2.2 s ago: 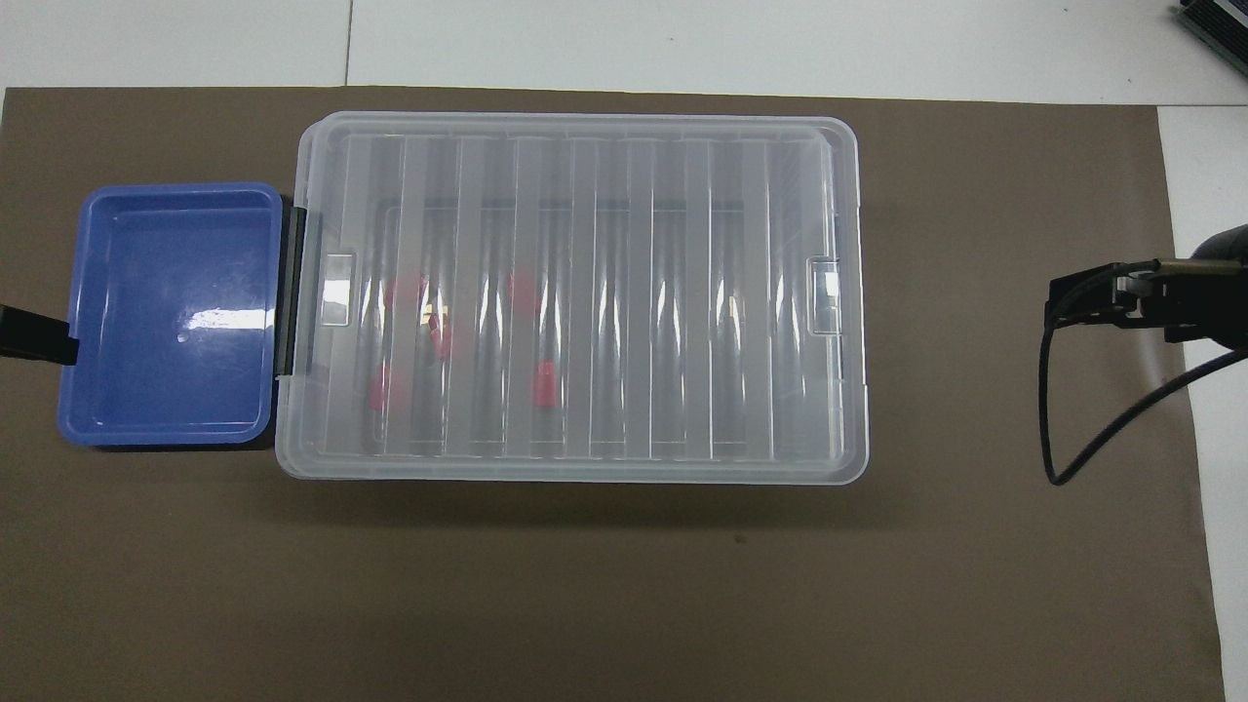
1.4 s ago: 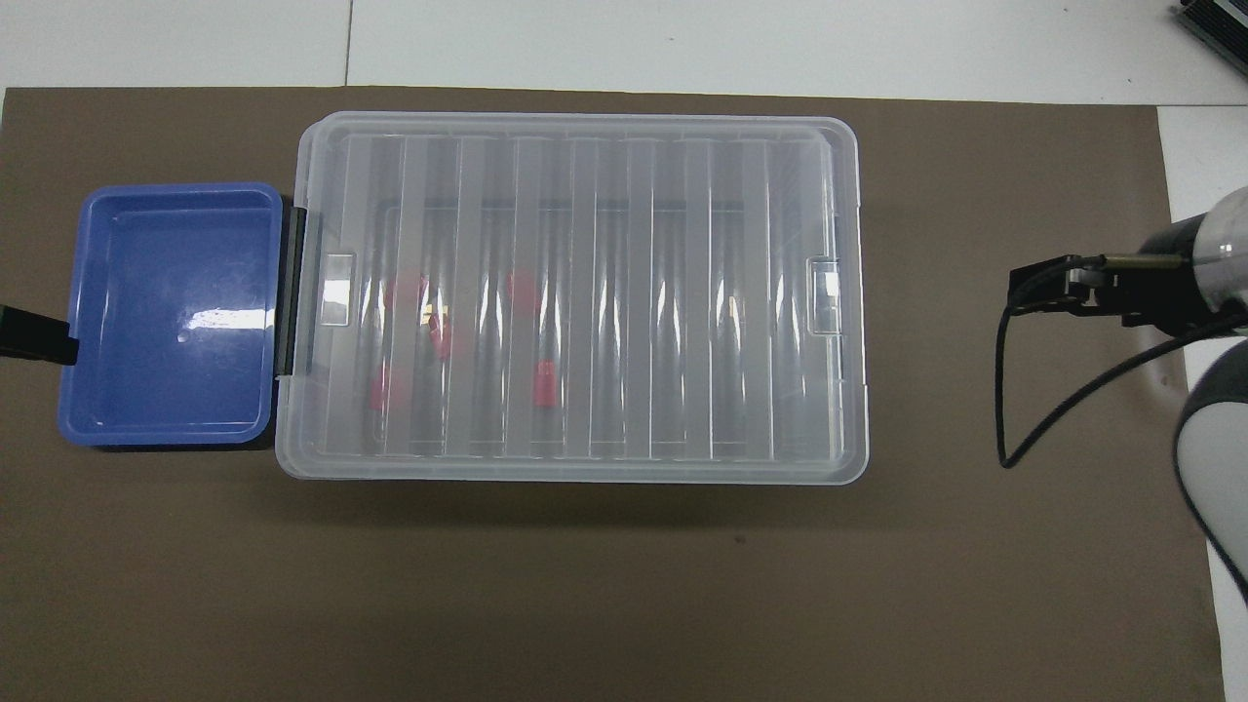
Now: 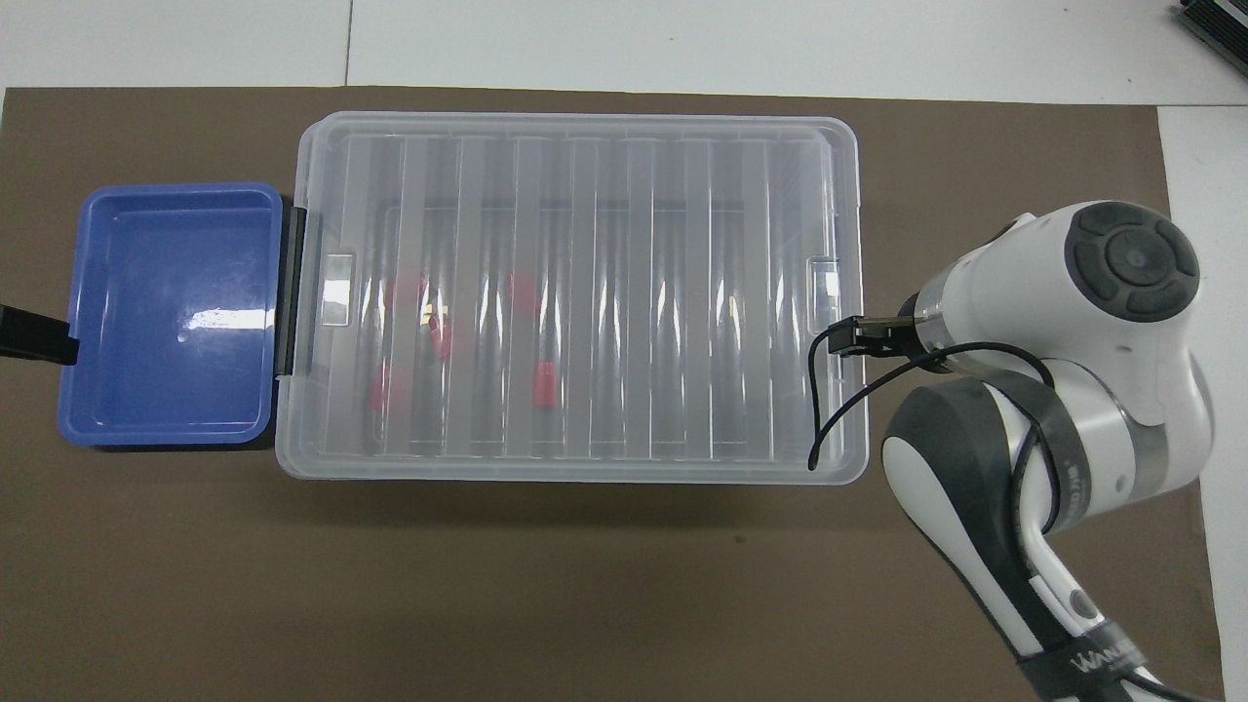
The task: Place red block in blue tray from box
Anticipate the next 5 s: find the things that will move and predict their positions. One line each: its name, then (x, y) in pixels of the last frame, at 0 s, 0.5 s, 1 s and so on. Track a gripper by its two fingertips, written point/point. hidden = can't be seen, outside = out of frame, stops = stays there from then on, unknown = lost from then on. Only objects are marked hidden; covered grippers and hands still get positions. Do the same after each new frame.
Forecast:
clear plastic box lid: (575, 296) (647, 296) (715, 298) (777, 299) (793, 300) stops
robot's left gripper: (59, 350)/outside (59, 350)/outside (59, 350)/outside (59, 350)/outside (59, 350)/outside (59, 350)/outside (59, 350)/outside (61, 349)/outside (181, 313)/(70, 338) (405, 308)/(327, 354) (440, 323)/(373, 363)
robot's right gripper: (930, 349)/(849, 348) (989, 339)/(908, 345) (1070, 330)/(990, 348) (1119, 328)/(1041, 355) (1132, 327)/(1055, 356) (1121, 321)/(1032, 340) (1124, 314)/(1020, 304) (1156, 302)/(1046, 280) (1147, 317)/(1038, 295) stops

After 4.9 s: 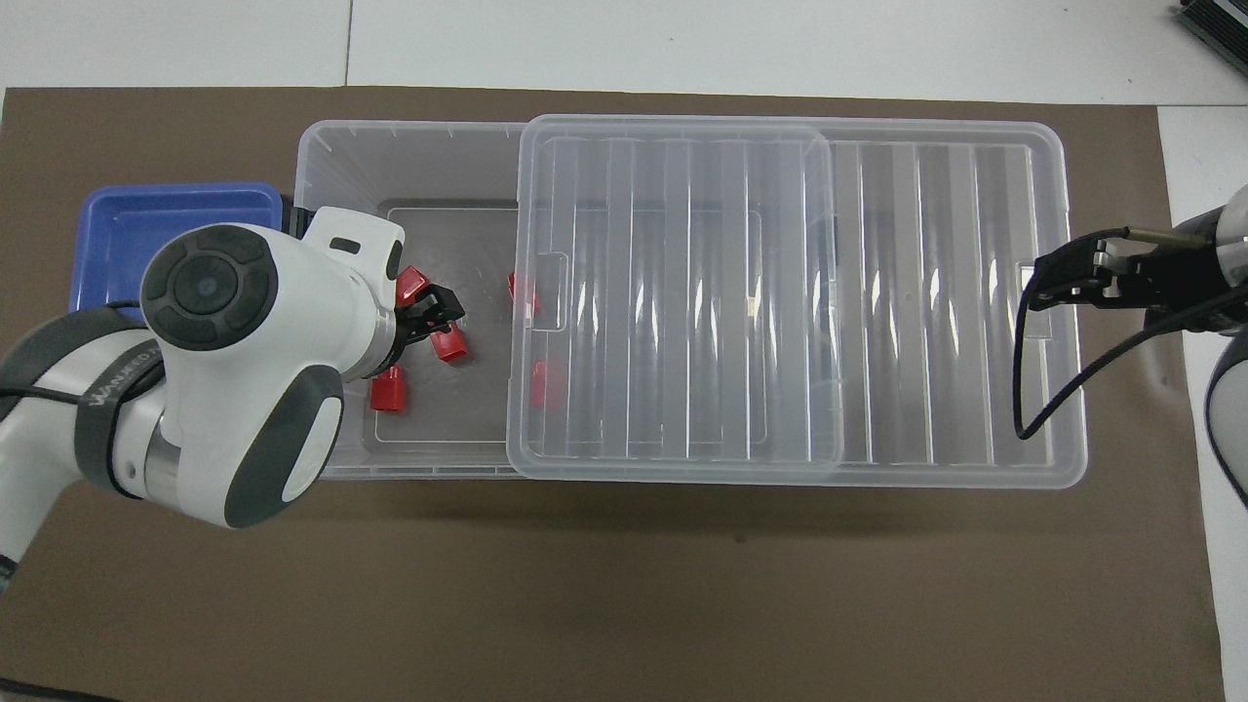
clear plastic box lid: (796, 300) (796, 300) (796, 300) (796, 300) (796, 300) (796, 300) (796, 300) (773, 300) (720, 298) (655, 298) (608, 298)
red block: (447, 337) (447, 337) (446, 338) (426, 335) (331, 322) (162, 311) (106, 309) (162, 316) (166, 318) (172, 320) (179, 326)
robot's left gripper: (440, 325)/(372, 366) (462, 321)/(401, 355) (461, 326)/(418, 349) (431, 333)/(408, 345) (298, 313)/(267, 328) (57, 298)/(24, 302) (157, 313)/(129, 311) (166, 324)/(140, 321) (177, 322)/(151, 320) (182, 323)/(156, 321) (188, 327)/(163, 326)
robot's right gripper: (1143, 322)/(1035, 299) (1141, 323)/(1034, 300) (1142, 323)/(1034, 301) (1142, 324)/(1034, 301) (1152, 313)/(1057, 297) (1127, 316)/(1111, 314) (1101, 313)/(1100, 313) (1070, 306)/(1069, 306) (1005, 300)/(1004, 300) (939, 304)/(939, 304) (896, 310)/(895, 310)

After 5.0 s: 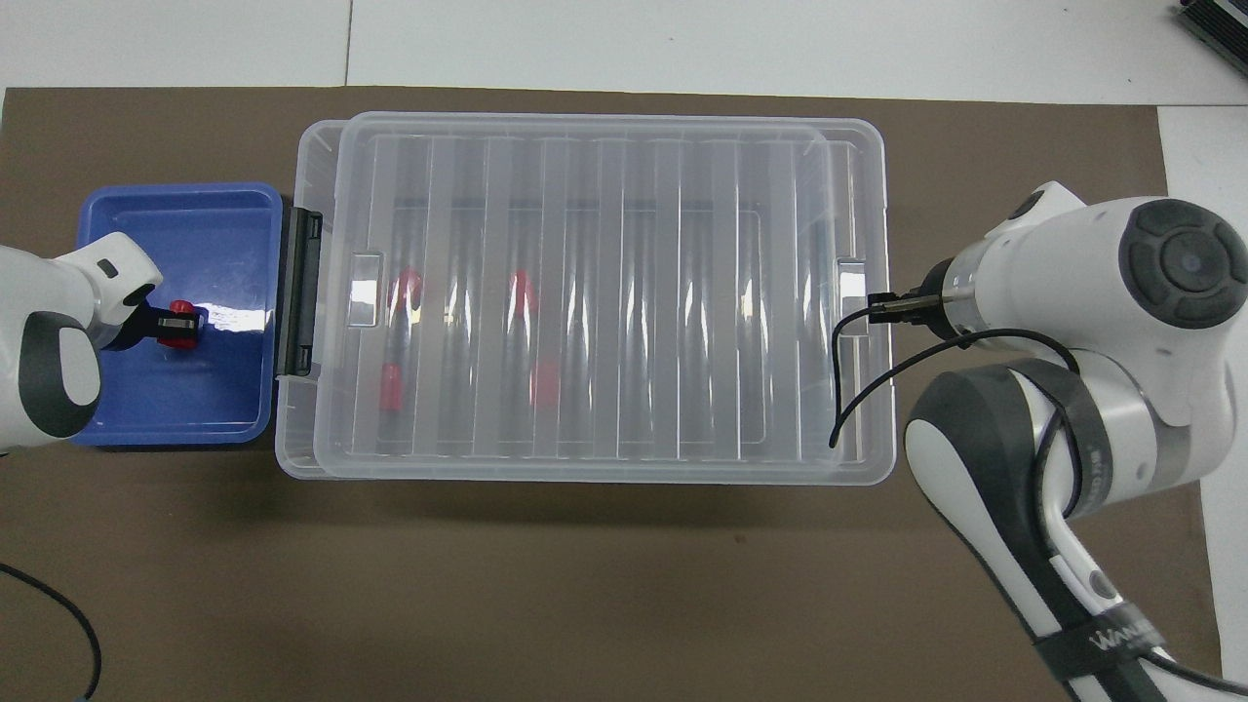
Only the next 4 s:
clear plastic box lid: (608, 298) (587, 298) (579, 298) stops
robot's left gripper: (188, 327)/(163, 326) (189, 327)/(163, 326) (212, 330)/(146, 327) (172, 312)/(96, 307) (51, 307)/outside (55, 320)/outside (111, 325)/(10, 310) (119, 357)/(17, 339) (113, 357)/(12, 341)
robot's right gripper: (896, 310)/(895, 310) (878, 313)/(878, 313) (870, 314)/(869, 314) (900, 317)/(899, 317) (1016, 332)/(962, 325) (1128, 324)/(1018, 307) (1142, 328)/(1032, 310) stops

